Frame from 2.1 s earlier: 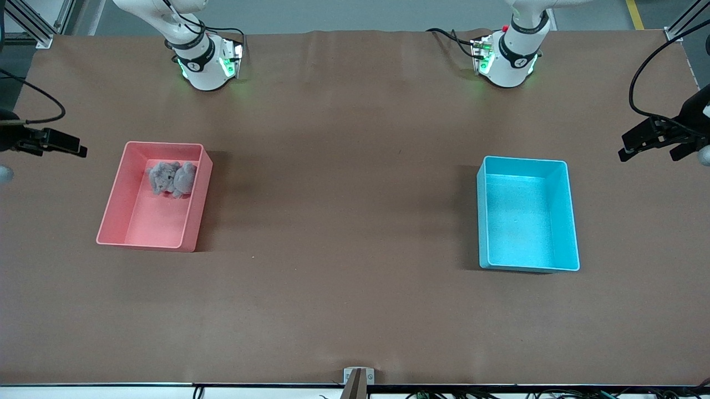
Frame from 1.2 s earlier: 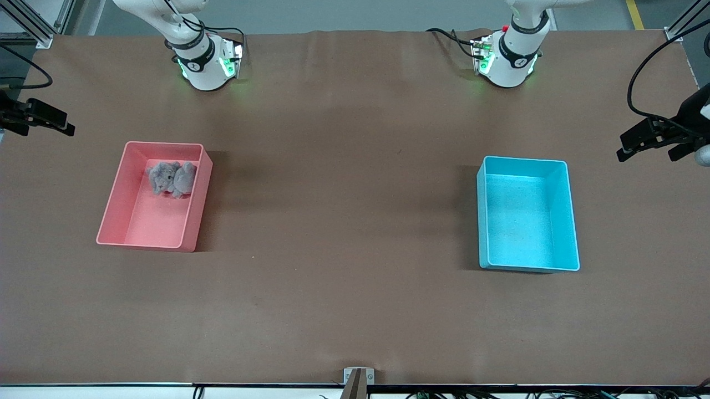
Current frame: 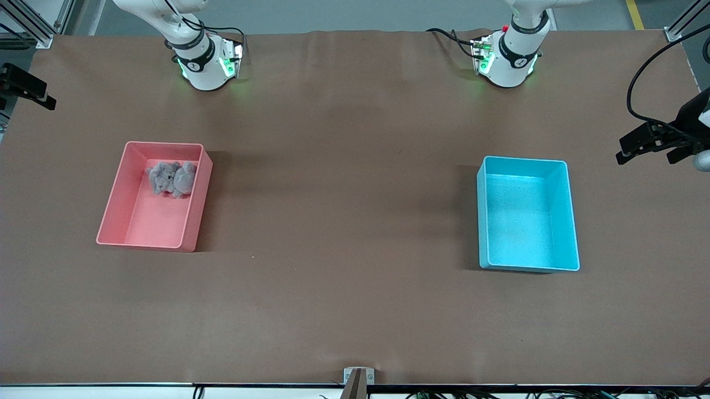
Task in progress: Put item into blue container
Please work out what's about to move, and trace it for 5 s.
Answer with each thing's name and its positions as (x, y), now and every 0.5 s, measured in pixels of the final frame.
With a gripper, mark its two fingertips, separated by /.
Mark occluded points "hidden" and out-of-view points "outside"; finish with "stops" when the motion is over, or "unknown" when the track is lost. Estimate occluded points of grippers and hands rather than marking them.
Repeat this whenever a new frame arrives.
robot's right gripper: (7, 106)/(53, 106) (17, 123)/(62, 124) (53, 172)/(92, 173) (109, 176)/(137, 181) (131, 170)/(156, 178) (146, 168)/(167, 177) (152, 169)/(169, 177) (155, 169)/(172, 177) (160, 170)/(171, 176) (162, 170)/(169, 173) (137, 171)/(143, 174)

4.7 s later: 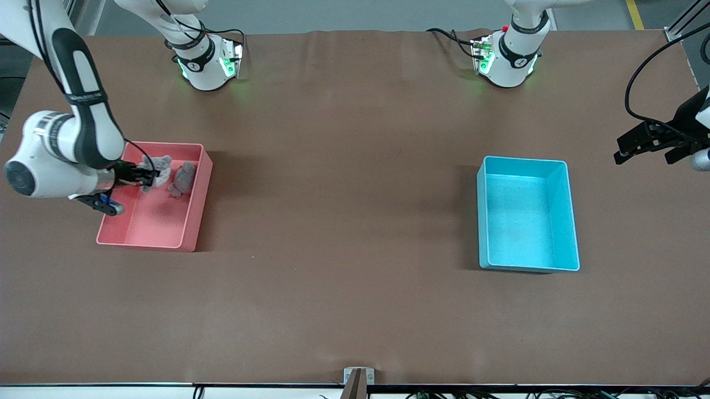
gray plush toy: (156, 172) (157, 175) (244, 180) (301, 186) (330, 196) (338, 205) (347, 213) (362, 222) (368, 234) stops
robot's left gripper: (618, 160)/(665, 160) (618, 160)/(665, 160) (618, 160)/(666, 160) (618, 160)/(666, 160) (609, 157)/(655, 157) (593, 161)/(636, 161) (579, 162)/(621, 164) (553, 159)/(593, 164) (462, 189)/(498, 189) (397, 213)/(429, 209) (373, 236)/(402, 231)
robot's right gripper: (152, 169)/(158, 172) (151, 172)/(157, 176) (241, 176)/(246, 182) (300, 180)/(305, 186) (330, 193)/(335, 197) (346, 193)/(352, 197) (344, 197)/(359, 208) (304, 197)/(325, 219) (213, 188)/(236, 208) (149, 175)/(173, 192) (161, 173)/(178, 186)

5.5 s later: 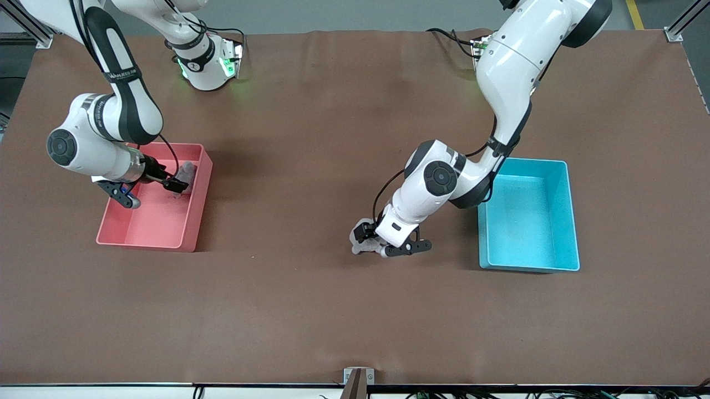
gray plush toy: (367, 236) (367, 236) (367, 237) (366, 239) (392, 235) (448, 221) (486, 217) (513, 217) (540, 218) hidden hidden
gray plush toy: (183, 180) (183, 180) (183, 180) (183, 180) (181, 179) (177, 179) (204, 180) (248, 183) (292, 186) (313, 193) (332, 200)
robot's left gripper: (360, 241)/(388, 237) (355, 241)/(382, 237) (352, 237)/(377, 233) (357, 239)/(369, 237) (369, 240)/(377, 239) (434, 219)/(444, 219) (526, 202)/(535, 204) (557, 205)/(566, 209) (544, 213)/(552, 217) (539, 213)/(549, 218) (530, 214)/(553, 224)
robot's right gripper: (164, 169)/(184, 185) (172, 170)/(192, 186) (174, 169)/(193, 186) (176, 168)/(193, 187) (179, 169)/(193, 184) (181, 174)/(185, 178) (156, 179)/(161, 183) (204, 180)/(208, 186) (288, 183)/(292, 189) (328, 193)/(333, 197) (343, 199)/(349, 203)

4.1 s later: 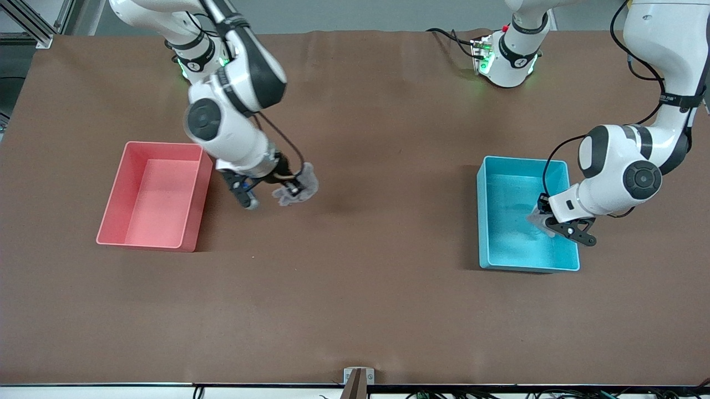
gray plush toy: (297, 186) (315, 193) (334, 201) (345, 207) (343, 207) (344, 206) (344, 206) (343, 207) (343, 208) (346, 207) (373, 202)
robot's left gripper: (543, 213)/(551, 217) (539, 213)/(549, 218) (528, 214)/(552, 225) (500, 210)/(534, 217) (429, 196)/(462, 195) (358, 200)/(388, 194) (333, 211)/(362, 205) (328, 206)/(355, 200) (334, 206)/(354, 201) (338, 208)/(347, 205) (363, 197)/(372, 196)
robot's right gripper: (297, 183)/(301, 188) (331, 195)/(335, 198) (344, 199)/(349, 203) (336, 193)/(355, 207) (296, 195)/(323, 211) (227, 196)/(259, 208) (137, 203)/(173, 208) (61, 199)/(99, 205) (40, 198)/(79, 204) (46, 202)/(85, 206) (56, 199)/(96, 202)

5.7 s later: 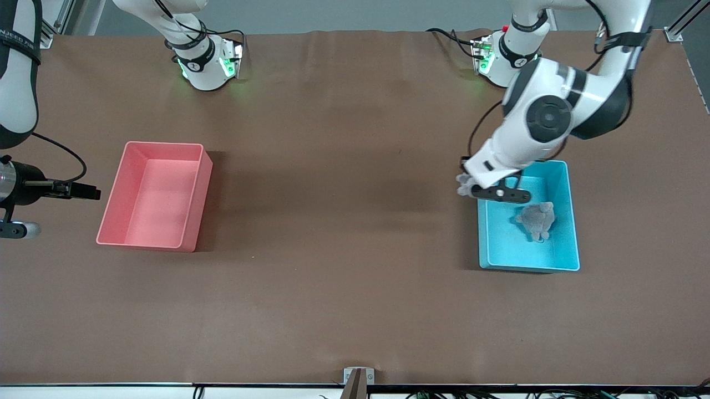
gray plush toy: (474, 182) (512, 197) (511, 208) (509, 213) stops
robot's left gripper: (475, 176)/(485, 177) (515, 193)/(523, 195) (509, 204)/(518, 207) (507, 208)/(518, 212) (506, 210)/(528, 217) (529, 206)/(564, 215) (558, 165)/(600, 171) (583, 133)/(629, 137) (624, 126)/(672, 128) (625, 134)/(672, 136) (626, 142)/(672, 144)
robot's right gripper: (57, 192)/(97, 195) (57, 192)/(97, 195) (48, 186)/(89, 189) (34, 160)/(77, 163) (26, 141)/(70, 144) (21, 129)/(64, 132) (14, 120)/(59, 122) (15, 111)/(61, 112) (9, 105)/(56, 107) (11, 106)/(58, 107) (16, 108)/(63, 107)

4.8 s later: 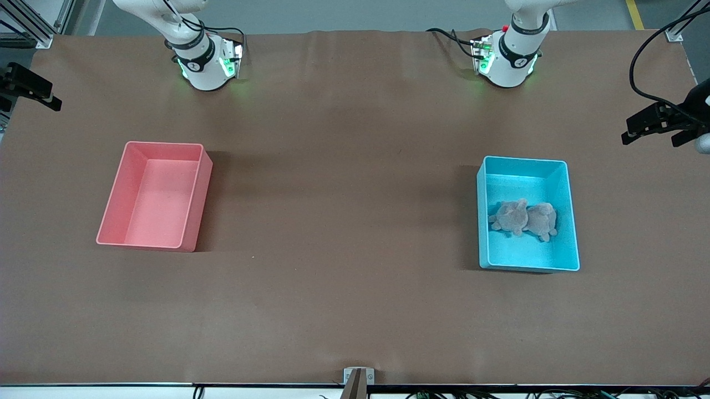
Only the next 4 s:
robot's left gripper: (625, 141)/(671, 142) (623, 143)/(669, 144) (622, 142)/(668, 145) (629, 147)/(677, 149) (634, 151)/(683, 152) (640, 152)/(689, 151) (637, 152)/(684, 151) stops

